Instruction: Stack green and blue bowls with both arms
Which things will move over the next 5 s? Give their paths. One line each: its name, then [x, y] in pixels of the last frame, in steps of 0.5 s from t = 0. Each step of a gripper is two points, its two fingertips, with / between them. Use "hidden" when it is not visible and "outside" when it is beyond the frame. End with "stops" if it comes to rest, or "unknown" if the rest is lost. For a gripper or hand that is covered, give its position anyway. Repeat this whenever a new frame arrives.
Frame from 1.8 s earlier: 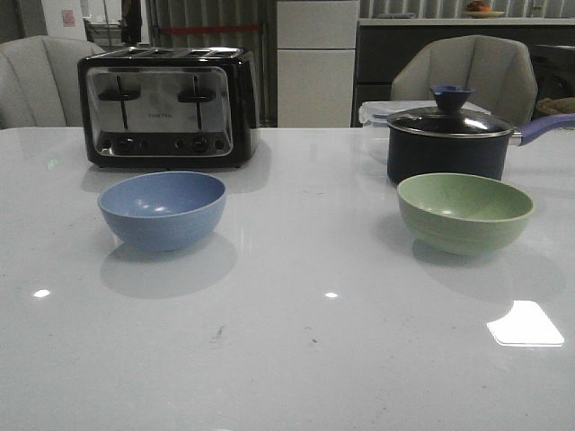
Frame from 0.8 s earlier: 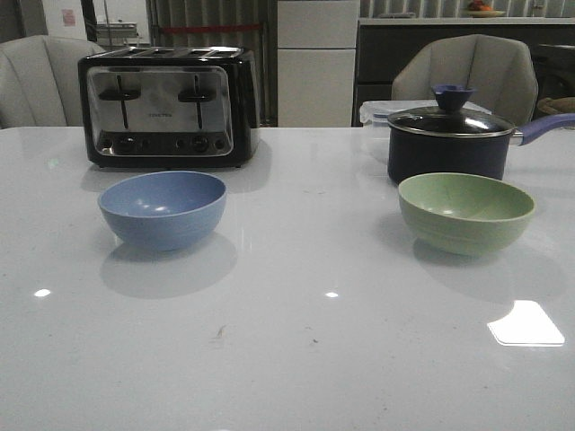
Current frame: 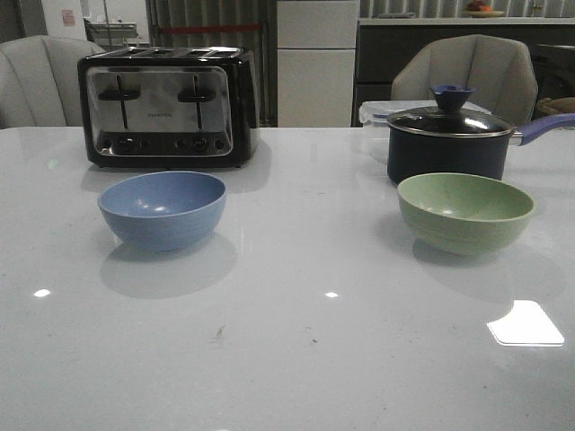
green bowl: [465, 214] [465, 214] [465, 214] [465, 214] [431, 222] [375, 237] [318, 251] [293, 265] [291, 277] stops
robot's right gripper: outside outside outside [529, 176]/outside [506, 217]/[537, 217] [500, 205]/[518, 205] [372, 202]/[388, 200] [335, 248]/[351, 244] [323, 224]/[356, 217] [413, 102]/[452, 95] outside

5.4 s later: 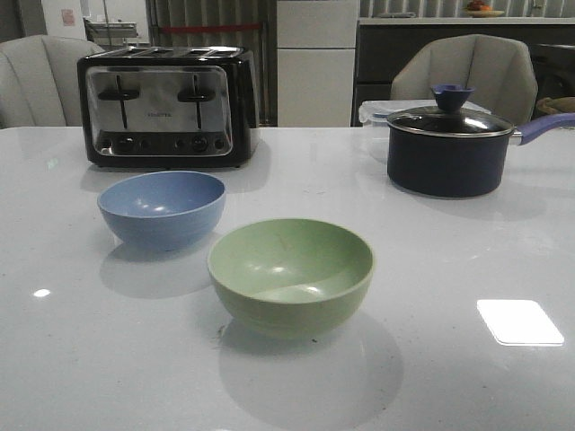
blue bowl: [162, 210] [162, 210] [162, 210] [177, 207] [219, 200] [260, 192] [289, 210] [293, 249] stops
robot's left gripper: outside [9, 137]/[75, 141] [86, 203]/[139, 206] [112, 217]/[126, 217] [108, 154]/[119, 155] [200, 113]/[212, 114] [244, 200]/[255, 202] [237, 229]/[268, 237] [182, 96]/[227, 102] outside outside

